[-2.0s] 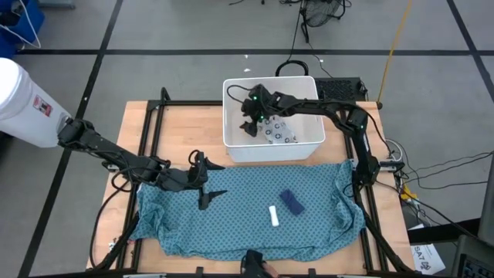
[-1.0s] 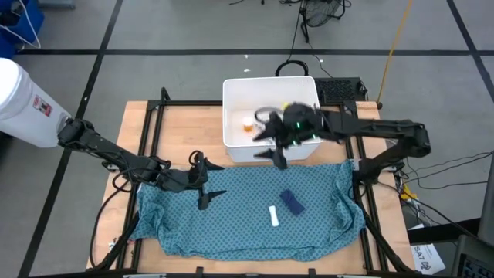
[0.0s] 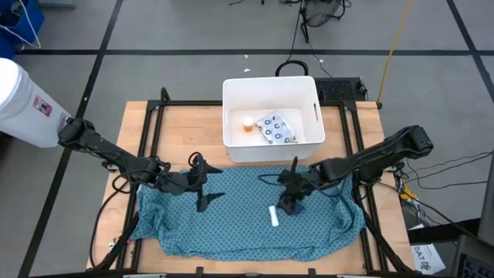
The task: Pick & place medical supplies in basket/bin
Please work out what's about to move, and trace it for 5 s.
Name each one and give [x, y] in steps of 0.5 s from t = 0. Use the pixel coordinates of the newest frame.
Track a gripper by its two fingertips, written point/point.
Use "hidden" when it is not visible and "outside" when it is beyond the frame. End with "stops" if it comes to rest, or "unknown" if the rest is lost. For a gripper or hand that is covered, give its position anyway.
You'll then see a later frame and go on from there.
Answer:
white gauze roll: [274, 215] [274, 215] [273, 215] [274, 215] [278, 212] [282, 208] [283, 207] [283, 207] [280, 208] [276, 209] [278, 205]
dark blue bandage roll: [292, 202] [292, 203] [292, 205] [292, 205] hidden hidden hidden hidden [291, 192] [290, 190] [292, 187]
robot's left gripper: [223, 171]/[226, 193] [223, 171]/[226, 193] [223, 171]/[226, 192] [222, 171]/[226, 192] [222, 171]/[226, 192] [222, 172]/[225, 192] [222, 174]/[225, 195] [223, 182]/[224, 203] [226, 187]/[226, 207] [226, 191]/[227, 210] [224, 195]/[226, 213]
robot's right gripper: [276, 207]/[282, 198] [273, 214]/[279, 206] [271, 223]/[276, 215] [273, 219]/[275, 215] [272, 215]/[272, 214] [284, 207]/[284, 206] [273, 214]/[274, 213] [277, 208]/[278, 208] [284, 205]/[284, 205] [274, 212]/[274, 211] [277, 207]/[276, 205]

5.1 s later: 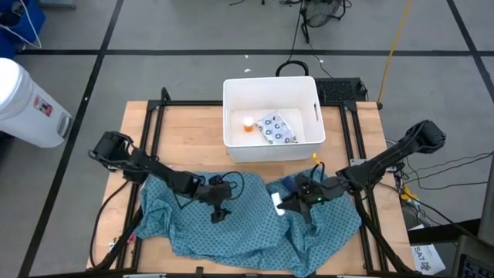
white gauze roll: [278, 204] [289, 204] [300, 200] [297, 198] [292, 191] [283, 177] [280, 170] [280, 168] [279, 164] [278, 146] [274, 116]
robot's left gripper: [224, 196]/[227, 213] [224, 200]/[227, 213] [222, 205]/[224, 215] [221, 206]/[223, 215] [225, 205]/[220, 217] [229, 200]/[224, 211] [240, 209]/[237, 220] [232, 209]/[233, 219] [223, 218]/[223, 228] [207, 214]/[206, 225] [214, 204]/[210, 217]
robot's right gripper: [277, 206]/[277, 205] [288, 206]/[288, 205] [299, 202]/[300, 201] [302, 199]/[302, 198] [288, 196]/[288, 195] [280, 176]/[280, 175] [279, 172]/[279, 171] [278, 172]/[279, 170] [278, 167]/[278, 166] [278, 146]/[278, 145] [270, 116]/[270, 115]

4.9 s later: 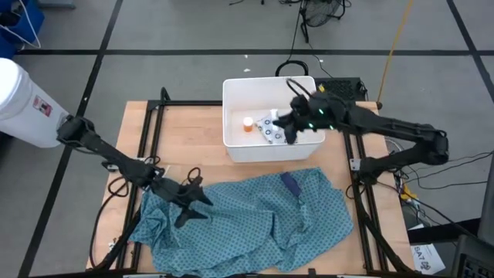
white gauze roll: [275, 120] [271, 100] [274, 92] [268, 103] [264, 107] [261, 109] stops
dark blue bandage roll: [291, 184] [291, 184] [291, 184] [291, 184] [291, 184] [291, 184] [291, 184] [291, 184] [286, 187] [280, 188] [286, 178]
robot's left gripper: [213, 206]/[209, 219] [215, 203]/[211, 216] [215, 203]/[211, 216] [215, 202]/[212, 215] [216, 199]/[213, 212] [217, 196]/[215, 209] [221, 187]/[220, 199] [221, 185]/[220, 198] [227, 192]/[227, 204] [221, 193]/[222, 204] [218, 182]/[221, 192]
robot's right gripper: [274, 121]/[274, 120] [269, 98]/[269, 97] [273, 95]/[276, 93] [271, 98]/[278, 93] [273, 102]/[280, 97] [287, 144]/[293, 137] [297, 191]/[302, 184] [305, 204]/[310, 198] [310, 199]/[313, 197] [322, 193]/[322, 193] [332, 181]/[332, 181]

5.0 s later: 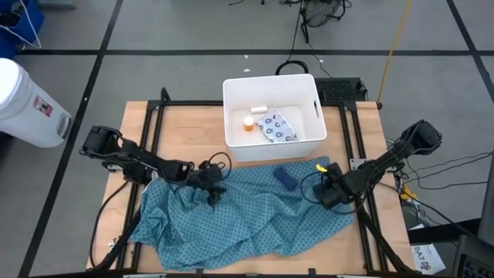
robot's left gripper: [218, 182]/[221, 192] [220, 194]/[220, 204] stops
robot's right gripper: [332, 181]/[332, 181] [314, 176]/[314, 176] [296, 190]/[296, 190] [329, 184]/[329, 184] [330, 171]/[330, 171] [320, 161]/[320, 161] [336, 179]/[336, 179] [350, 199]/[351, 199] [359, 203]/[365, 199] [319, 198]/[325, 193] [289, 189]/[294, 183]

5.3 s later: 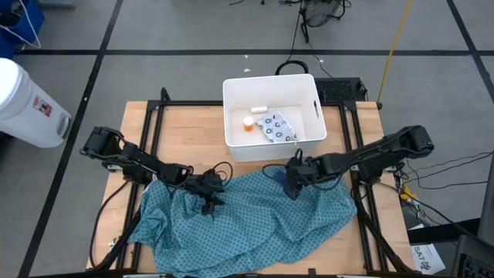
dark blue bandage roll: [286, 182] [284, 182] [282, 182] [283, 181] [285, 177] [285, 149] [283, 105] [281, 92] [286, 95] [290, 99] [288, 108]
robot's right gripper: [288, 183]/[293, 178] [284, 187]/[290, 178] [282, 190]/[288, 182] [287, 188]/[288, 187] [287, 189]/[287, 187] [285, 161]/[285, 159] [289, 106]/[290, 104] [279, 91]/[281, 91] [289, 98]/[290, 98] [294, 113]/[296, 112] [293, 122]/[294, 121]

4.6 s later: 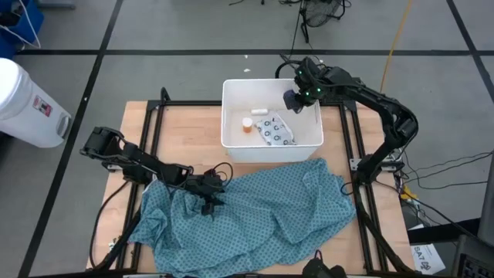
white gauze roll: [259, 112] [259, 113] [255, 114] [246, 114] [239, 115] [243, 114] [247, 113] stops
dark blue bandage roll: [291, 100] [287, 110] [283, 118] [275, 120] [263, 125] [265, 127] [272, 127] [279, 125] [283, 124] stops
white plastic bin: [272, 120] [268, 122] [263, 123] [253, 123] [245, 123] [251, 123] [257, 122] stops
orange pill bottle with white cap: [247, 125] [246, 126] [241, 127] [232, 127] [225, 128] [229, 127] [234, 127] stops
white packet with blue pattern: [275, 131] [273, 134] [269, 135] [261, 134] [254, 135] [258, 134] [263, 132] stops
robot's left gripper: [221, 193]/[222, 204] [222, 193]/[222, 204] [223, 193]/[223, 204] [223, 193]/[223, 204] [223, 193]/[223, 204] [223, 193]/[223, 204] [223, 193]/[223, 204] [223, 193]/[223, 204] [225, 190]/[226, 201] [230, 192]/[230, 203] [235, 195]/[235, 204]
robot's right gripper: [295, 116]/[297, 116] [294, 123]/[296, 122] [291, 130]/[292, 128] [286, 122]/[287, 120] [276, 117]/[276, 115] [270, 132]/[271, 130] [275, 131]/[277, 127] [271, 129]/[278, 121] [269, 131]/[275, 123] [265, 166]/[267, 155] [271, 190]/[271, 185]

